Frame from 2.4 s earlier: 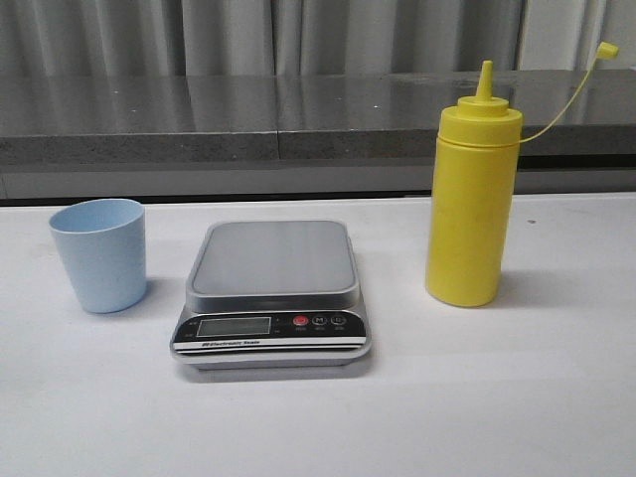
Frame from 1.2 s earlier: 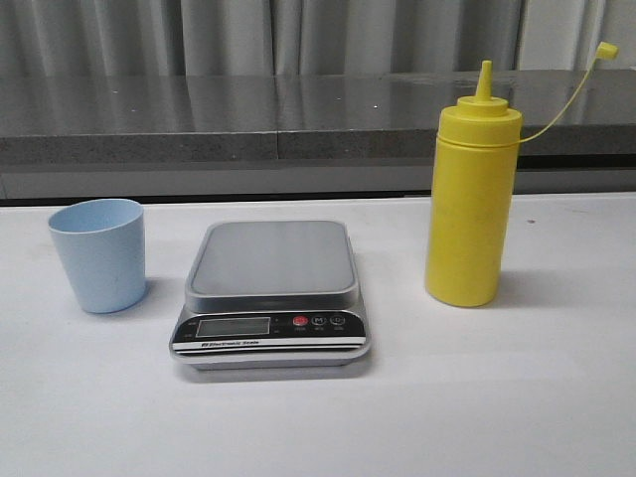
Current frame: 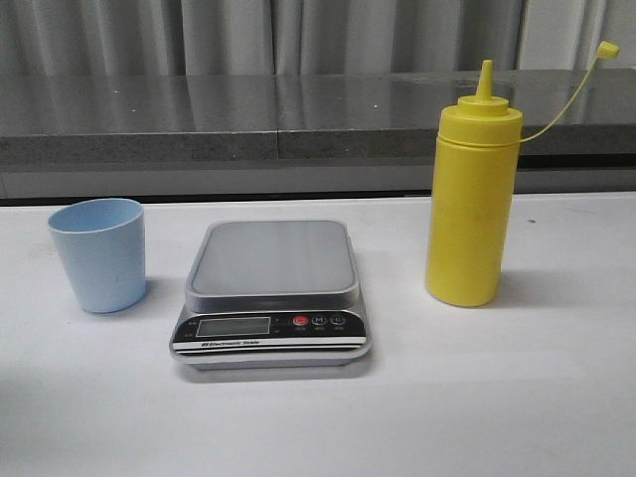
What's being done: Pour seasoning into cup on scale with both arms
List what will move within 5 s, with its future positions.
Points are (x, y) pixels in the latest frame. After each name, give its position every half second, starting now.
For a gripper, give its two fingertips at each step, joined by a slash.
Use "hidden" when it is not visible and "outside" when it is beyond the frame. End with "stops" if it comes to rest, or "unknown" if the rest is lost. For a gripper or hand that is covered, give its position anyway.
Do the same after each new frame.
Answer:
light blue cup: (101, 255) (101, 255) (101, 255) (101, 255) (102, 256) (107, 240) (164, 164) (253, 163) (266, 177) (259, 194) (256, 207)
robot's left gripper: outside outside/(42, 135) (41, 182)/(91, 178) (53, 240)/(102, 237) (70, 242)/(87, 241) (77, 243)/(78, 243) (133, 153)/(134, 153) (243, 134)/(244, 134) (245, 160)/(246, 160) (238, 163)/(251, 163) (245, 115)/(259, 114)

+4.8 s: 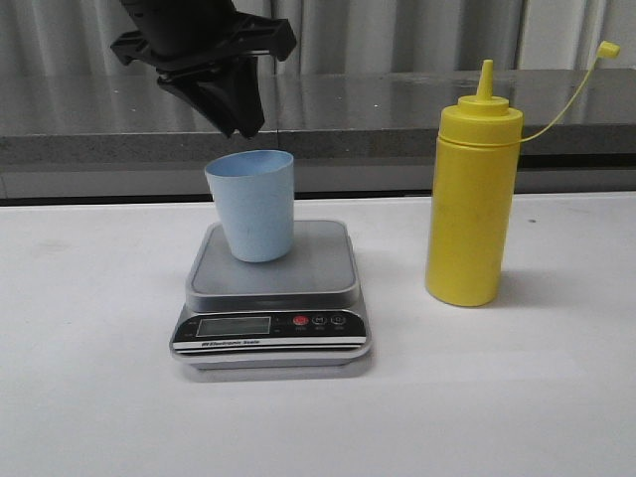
robot's left gripper: (246, 132)/(260, 131) (234, 67)/(238, 67) (111, 46)/(111, 46) outside outside stops
robot's right gripper: outside outside outside outside outside outside outside outside outside (542, 135)/(622, 127) (463, 195)/(531, 188)

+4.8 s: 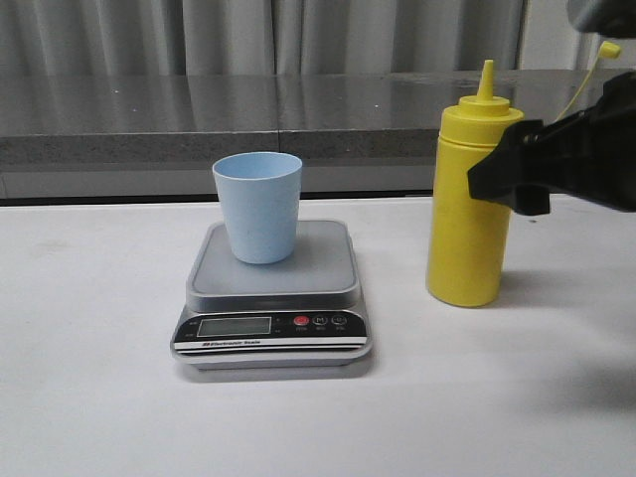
yellow squeeze bottle: (472, 197) (472, 197) (473, 196) (471, 192) (465, 148) (459, 103) (429, 98) (400, 93) (391, 106) (400, 89) (448, 137)
robot's right gripper: (483, 176)/(555, 169) (439, 200)/(503, 197) (418, 199)/(477, 199) (422, 205)/(470, 204) (420, 173)/(465, 157) (434, 140)/(452, 96) (403, 135)/(396, 84) (398, 122)/(373, 75) (391, 140)/(375, 91) (379, 126)/(399, 83) (407, 163)/(451, 142)

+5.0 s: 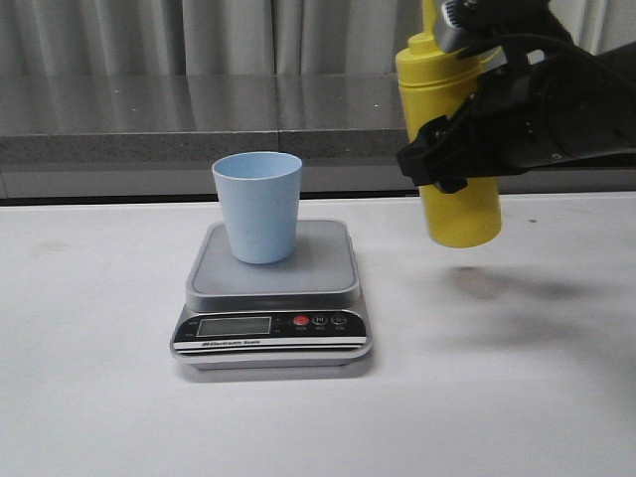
yellow squeeze bottle: (448, 137) (458, 170) (465, 191) (466, 195) stops
robot's right gripper: (407, 163)/(451, 142) (417, 178)/(464, 174) (416, 201)/(462, 198) (419, 215)/(474, 211) (457, 189)/(518, 184) (549, 120)/(554, 120) outside outside outside outside outside

